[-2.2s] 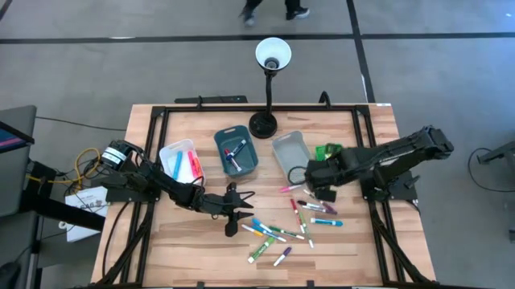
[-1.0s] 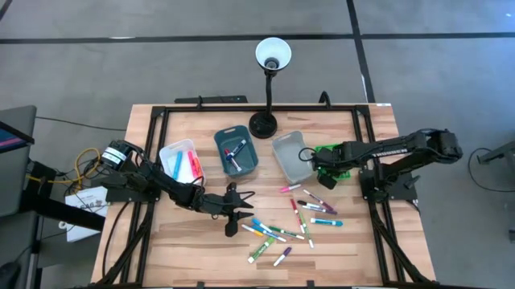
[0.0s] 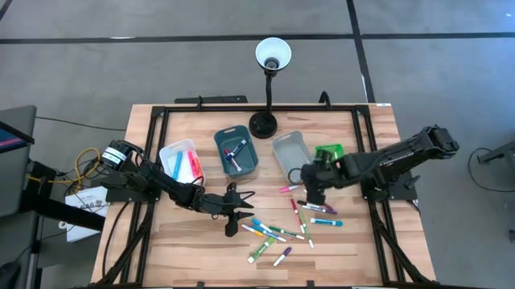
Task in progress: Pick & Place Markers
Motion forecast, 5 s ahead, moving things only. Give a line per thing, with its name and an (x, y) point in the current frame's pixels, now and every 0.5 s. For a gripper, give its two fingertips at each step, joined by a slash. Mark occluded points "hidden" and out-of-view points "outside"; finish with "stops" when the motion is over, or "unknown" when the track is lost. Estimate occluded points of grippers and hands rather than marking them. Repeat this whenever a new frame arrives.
maroon-capped grey marker: (318, 199) (318, 199) (318, 199) (318, 199) (318, 199) (318, 199) (320, 198) (321, 198) (322, 197) (324, 195) (325, 191)
grey plastic bin: (294, 157) (294, 153) (295, 148) stops
robot's right gripper: (305, 182)/(307, 173) (286, 196)/(285, 187) (286, 192)/(284, 184) (286, 193)/(286, 192) (300, 183)/(300, 183) (297, 191)/(298, 187) (295, 193)/(298, 186) (294, 190)/(296, 187) (297, 188)/(297, 187) (323, 173)/(324, 172) (331, 164)/(332, 163)

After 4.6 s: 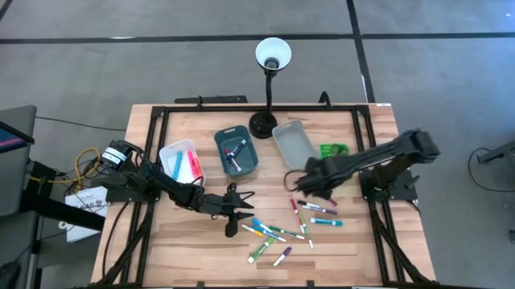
yellow-capped white marker: (253, 230) (253, 230) (253, 230) (253, 230) (253, 229) (253, 228) (252, 223) (253, 213) (254, 207) stops
robot's left gripper: (254, 209)/(254, 215) (254, 209)/(254, 215) (254, 213)/(253, 219) (249, 224)/(248, 230) (248, 224)/(246, 233) (247, 225)/(247, 227) (248, 222)/(248, 223) (249, 212)/(249, 214) (250, 207)/(250, 209) stops
robot's right gripper: (329, 169)/(329, 168) (330, 164)/(330, 163) (332, 166)/(335, 164) (328, 170)/(334, 164) (304, 175)/(308, 165) (284, 191)/(286, 181) (266, 216)/(264, 206) (262, 218)/(260, 208) (261, 213)/(260, 206) (260, 208)/(260, 206) (262, 208)/(262, 206)

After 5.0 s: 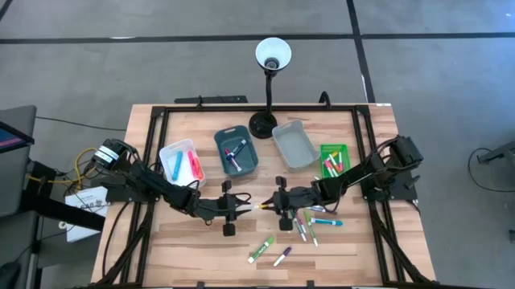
yellow-capped white marker: (257, 206) (283, 192) (328, 158) (333, 160) (332, 161) hidden hidden (336, 160) stops
purple-capped white marker: (282, 256) (282, 256) (282, 256) (282, 256) (282, 256) (282, 256) (282, 256) (282, 256) (282, 256) (281, 255) (284, 243)
robot's right gripper: (262, 208)/(262, 206) (287, 197)/(287, 195) (333, 162)/(334, 160) (338, 168)/(341, 167) (330, 172)/(335, 168) (298, 201)/(299, 192) (292, 247)/(289, 240) (285, 257)/(282, 250) (285, 258)/(282, 252) (283, 256)/(281, 253) (280, 250)/(280, 248)

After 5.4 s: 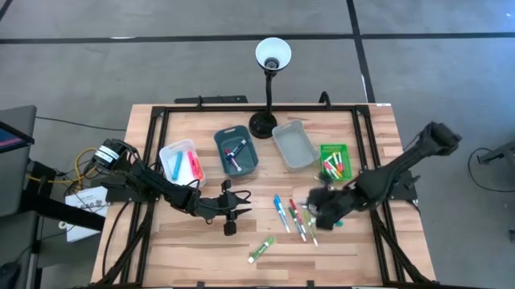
purple-capped white marker: (308, 206) (334, 167) (332, 166) (332, 168) hidden (334, 170) (334, 170) (334, 170) (334, 170) (334, 170) hidden
maroon-capped grey marker: (328, 186) (328, 186) (328, 186) (328, 186) (328, 186) (328, 186) (328, 186) (328, 186) (328, 186) hidden (301, 187)
robot's right gripper: (306, 203)/(307, 201) (341, 171)/(343, 170) (335, 171)/(337, 170) (335, 174)/(338, 172) (328, 175)/(334, 170) (330, 203)/(334, 198) (342, 201)/(347, 196) (337, 197)/(341, 192) (336, 196)/(340, 191) (336, 195)/(337, 194) (316, 198)/(316, 198)

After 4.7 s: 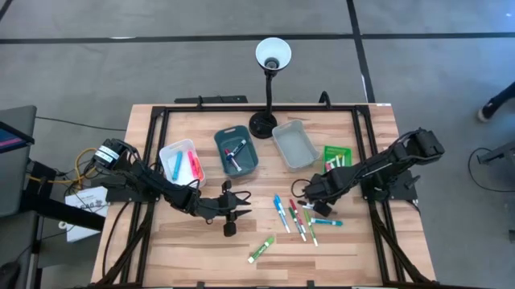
maroon-capped grey marker: hidden (301, 187) hidden hidden hidden hidden (293, 152) stops
robot's right gripper: (329, 197)/(330, 196) (307, 195)/(308, 193) (302, 156)/(304, 155) (300, 161)/(302, 160) (298, 159)/(302, 156) (306, 171)/(309, 167) (305, 185)/(307, 180) (301, 195)/(303, 189) (322, 202)/(322, 195) (324, 218)/(325, 212) (324, 215)/(325, 209)

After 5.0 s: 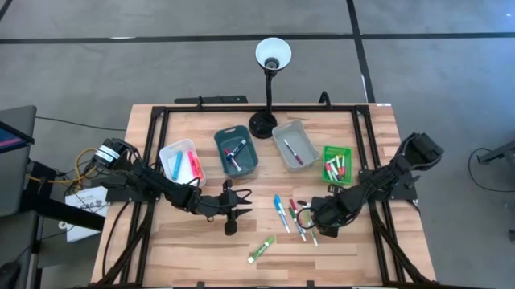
purple-capped grey marker: (319, 210) (319, 210) (305, 190) (295, 144) hidden hidden (299, 147) (297, 148) stops
robot's left gripper: (252, 204)/(252, 210) (252, 204)/(252, 210) (252, 204)/(252, 210) (252, 204)/(252, 210) (252, 204)/(252, 210) (244, 193)/(245, 199) (232, 178)/(233, 184) stops
robot's right gripper: (324, 215)/(325, 209) (320, 215)/(321, 213) (297, 188)/(298, 186) (295, 154)/(296, 153) (296, 151)/(298, 150) (295, 153)/(300, 149) (288, 155)/(293, 151) (287, 185)/(291, 181) (286, 217)/(289, 213) (280, 224)/(284, 220) (282, 223)/(284, 220)

